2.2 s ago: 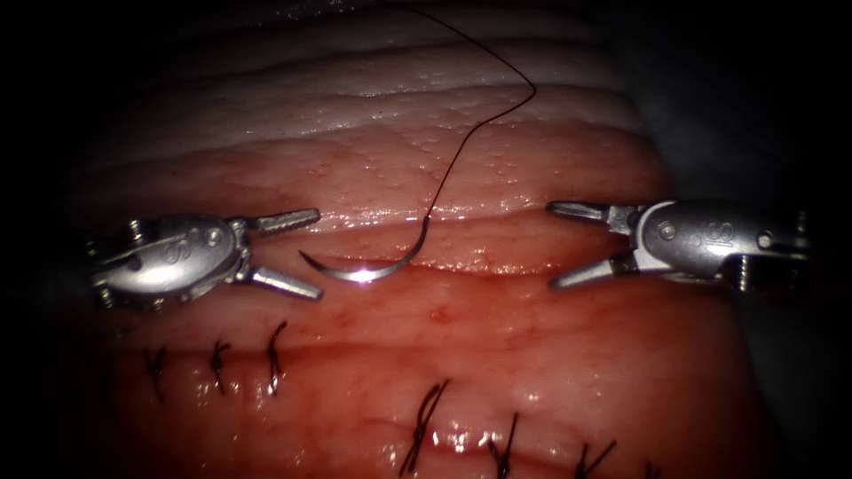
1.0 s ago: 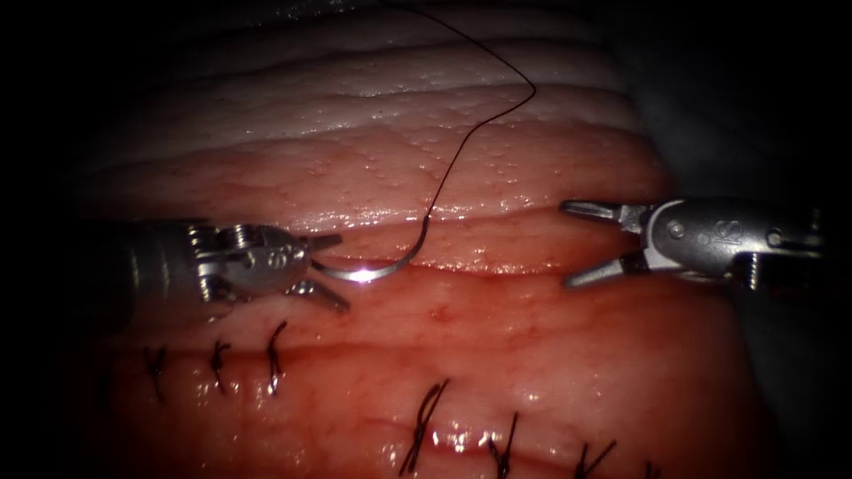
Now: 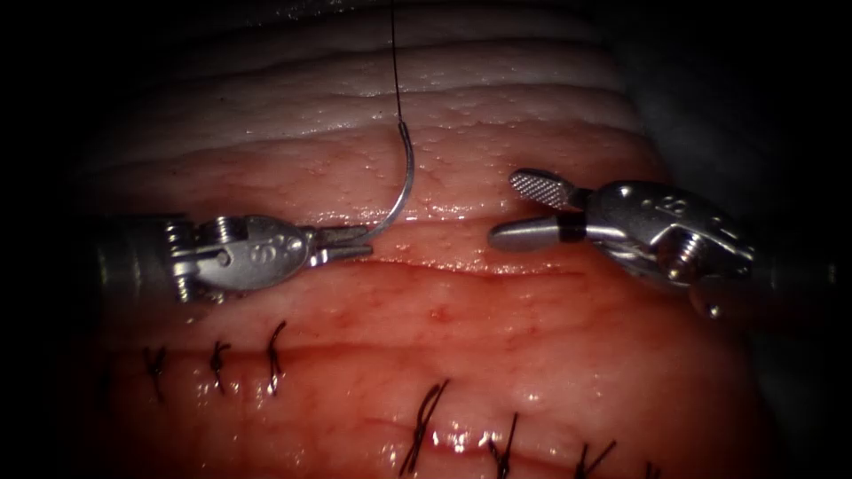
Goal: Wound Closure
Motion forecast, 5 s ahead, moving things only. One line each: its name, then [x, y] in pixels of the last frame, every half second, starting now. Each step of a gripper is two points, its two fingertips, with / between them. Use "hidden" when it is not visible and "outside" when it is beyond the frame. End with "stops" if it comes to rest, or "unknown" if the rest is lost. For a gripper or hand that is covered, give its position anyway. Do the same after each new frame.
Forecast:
curved suture needle: [394, 202] [435, 193] [449, 196] [454, 206] [458, 217] [447, 221] [435, 226] [427, 226] [427, 213] [436, 213] [439, 227]
black suture thread: [395, 61] [428, 56] [444, 56] [456, 60] [469, 65] [444, 73] [419, 81] [387, 86] [353, 86] [341, 95] [335, 107]
left gripper: [371, 233]/[371, 250] [404, 218]/[411, 239] [417, 219]/[424, 241] [408, 203]/[436, 259] [395, 182]/[450, 281] [415, 201]/[441, 281] [435, 219]/[432, 282] [444, 237]/[428, 274] [443, 231]/[437, 244] [457, 216]/[457, 228] [465, 229]/[465, 243]
right gripper: [513, 178]/[490, 237] [495, 152]/[464, 194] [476, 165]/[441, 198] [461, 170]/[437, 195] [449, 172]/[438, 188] [437, 173]/[428, 193] [426, 175]/[417, 199] [415, 173]/[408, 201] [420, 154]/[401, 201] [449, 123]/[407, 197] [453, 117]/[408, 191]

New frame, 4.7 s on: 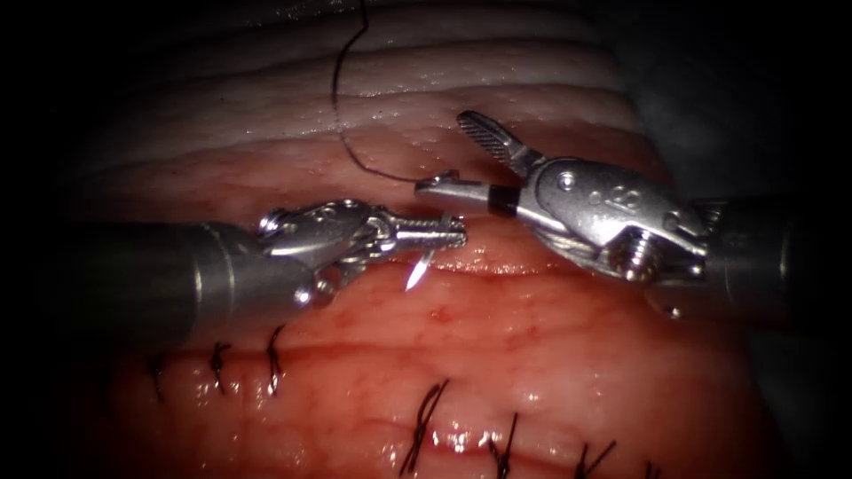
curved suture needle: [439, 225] [439, 229] [439, 232] [457, 232] [474, 232] [470, 216] [453, 191] [433, 177] [408, 180] [383, 184] [370, 187]
black suture thread: [339, 106] [333, 108] [329, 110] [408, 96] [487, 82] [495, 70] [454, 59] [412, 67] [368, 100] [324, 134] [302, 151]
left gripper: [465, 226]/[465, 239] [466, 232]/[466, 245] [466, 233]/[466, 247] [429, 226]/[432, 292] [392, 220]/[398, 336] [375, 235]/[382, 338] [373, 264]/[378, 310] [371, 290]/[375, 302] [370, 310]/[373, 323] [369, 330]/[371, 343] [368, 339]/[369, 351]
right gripper: [461, 116]/[415, 189] [449, 118]/[403, 192] [446, 124]/[402, 197] [450, 141]/[423, 192] [455, 158]/[443, 188] [445, 153]/[440, 173] [426, 132]/[422, 150] [404, 121]/[401, 139] [378, 124]/[376, 144] [352, 127]/[351, 150] [339, 130]/[338, 154]

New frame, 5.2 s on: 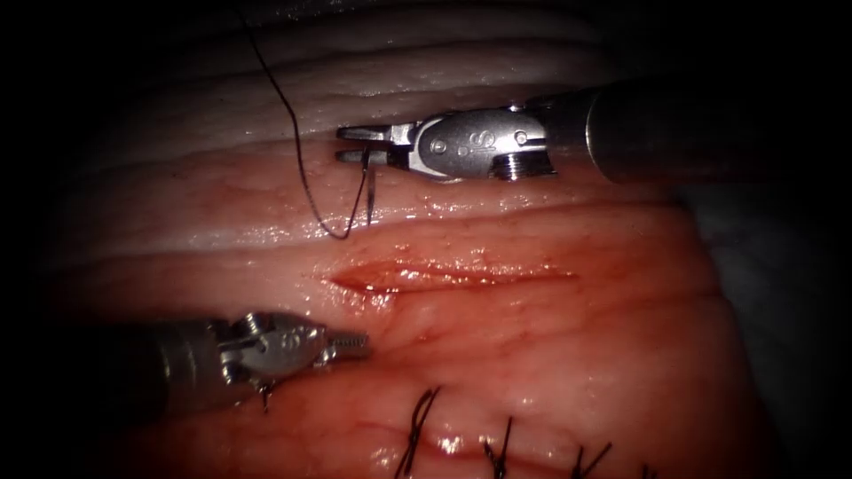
curved suture needle: [369, 189] [364, 192] [364, 206] [368, 227] [366, 247] [363, 253] [345, 268] [358, 266] [379, 258] [384, 259] [373, 267]
black suture thread: [300, 153] [292, 182] [287, 193] [284, 192] [285, 191] [281, 185] [257, 188] [270, 186] [293, 183] [300, 180] [294, 175]
left gripper: [367, 339]/[369, 351] [364, 341]/[365, 354] [356, 338]/[358, 353] [346, 333]/[348, 348] [342, 331]/[345, 347] [343, 332]/[346, 348] [345, 338]/[346, 352] stops
right gripper: [337, 132]/[335, 156] [330, 144]/[330, 166] [331, 169]/[331, 190] [336, 203]/[337, 224] [336, 224]/[335, 244] [333, 230]/[331, 250] [312, 247]/[310, 267] [325, 246]/[324, 266] [349, 239]/[348, 258] [358, 238]/[357, 258] [351, 245]/[349, 265]

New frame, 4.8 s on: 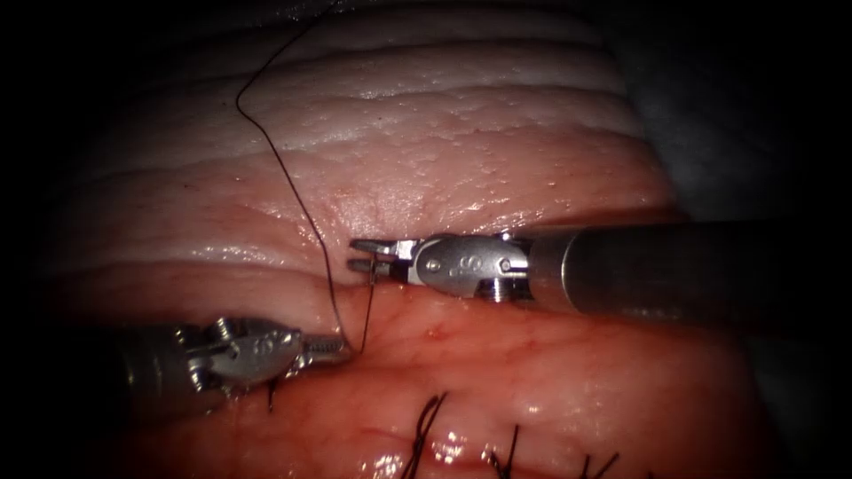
curved suture needle: [373, 266] [374, 267] [384, 275] [386, 265] [383, 243] [392, 231] [396, 218] [383, 201] [381, 197] [386, 194] [383, 190]
black suture thread: [290, 180] [301, 169] [305, 153] [303, 141] [298, 132] [300, 130] [300, 120] [296, 77] [326, 47] [299, 77] [299, 78]
left gripper: [346, 342]/[349, 357] [346, 343]/[349, 358] [348, 344]/[351, 359] [359, 330]/[362, 345] [377, 305]/[381, 321] [383, 323]/[386, 337] [388, 339]/[389, 351] [385, 342]/[386, 354] stops
right gripper: [350, 243]/[349, 263] [351, 247]/[349, 267] [360, 261]/[357, 279] [362, 250]/[360, 268] [359, 224]/[358, 243] [366, 210]/[365, 230] [369, 195]/[367, 216] [357, 180]/[351, 200] [350, 170]/[345, 188] stops

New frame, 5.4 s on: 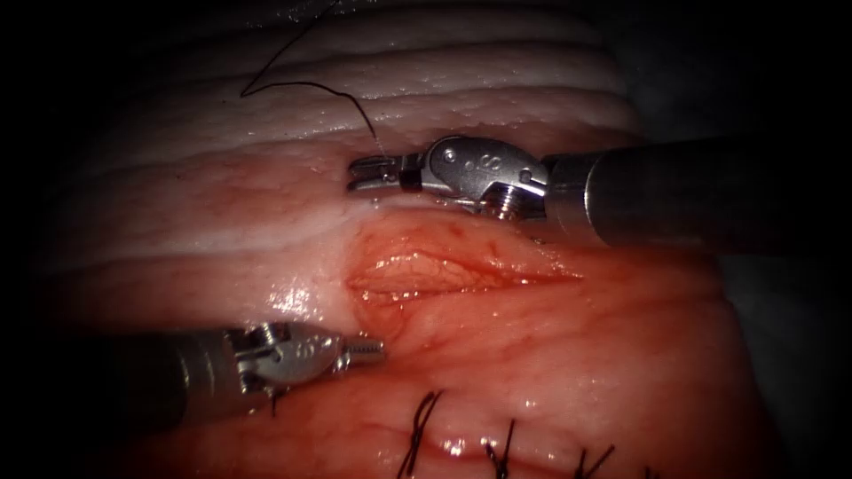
curved suture needle: [381, 188] [361, 181] [364, 196] [366, 200] [363, 191] [370, 199] [371, 205] [373, 211] [375, 202] [369, 205] [355, 242]
black suture thread: [298, 79] [357, 48] [406, 36] [422, 35] [390, 47] [359, 60] [343, 57] [326, 54] [319, 51] [319, 48] [309, 59]
right gripper: [350, 165]/[347, 186] [333, 153]/[330, 166] [345, 169]/[341, 181] [353, 172]/[349, 185] [353, 147]/[352, 180] [362, 144]/[365, 198] [355, 159]/[355, 196] [349, 174]/[346, 195] [347, 164]/[343, 177] [342, 168]/[338, 180] [328, 220]/[325, 232]

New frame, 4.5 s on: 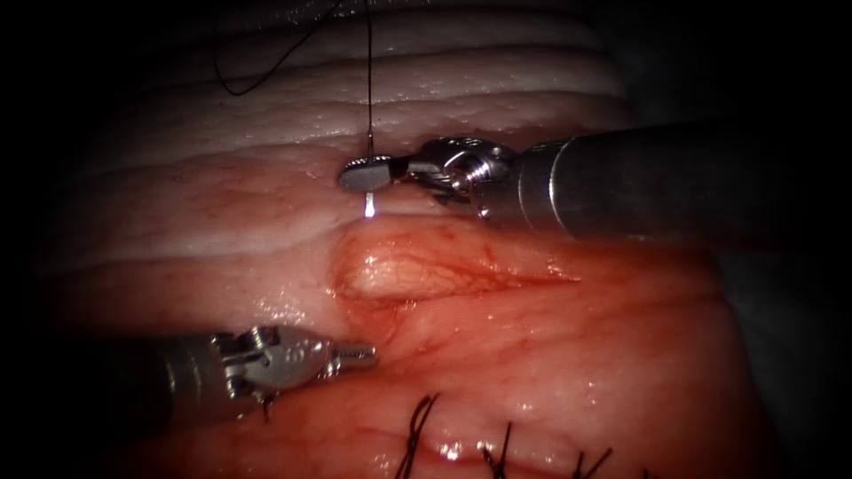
curved suture needle: [369, 205] [355, 242] [361, 250] [363, 241] [367, 261] [370, 281] [371, 278] [370, 263] [383, 293] [390, 300] [370, 188]
black suture thread: [319, 48] [309, 59] [269, 82] [296, 64] [314, 61] [333, 57] [333, 63] [322, 73] [312, 81] [311, 102] [333, 126]
left gripper: [374, 349]/[375, 362] [370, 349]/[371, 362] [369, 347]/[370, 361] [369, 347]/[370, 361] [369, 348]/[371, 361] [370, 348]/[371, 362] [378, 318]/[386, 356] [393, 277]/[407, 342] [408, 302]/[413, 327] [399, 302]/[394, 318] [387, 193]/[383, 212]
right gripper: [342, 168]/[338, 180] [328, 220]/[325, 232] [324, 198]/[315, 239] [347, 161]/[341, 205] [348, 189]/[343, 219] [349, 216]/[345, 233] [382, 186]/[377, 208] [426, 131]/[417, 167] [443, 156]/[438, 171] [443, 168]/[439, 177] [443, 175]/[439, 184]

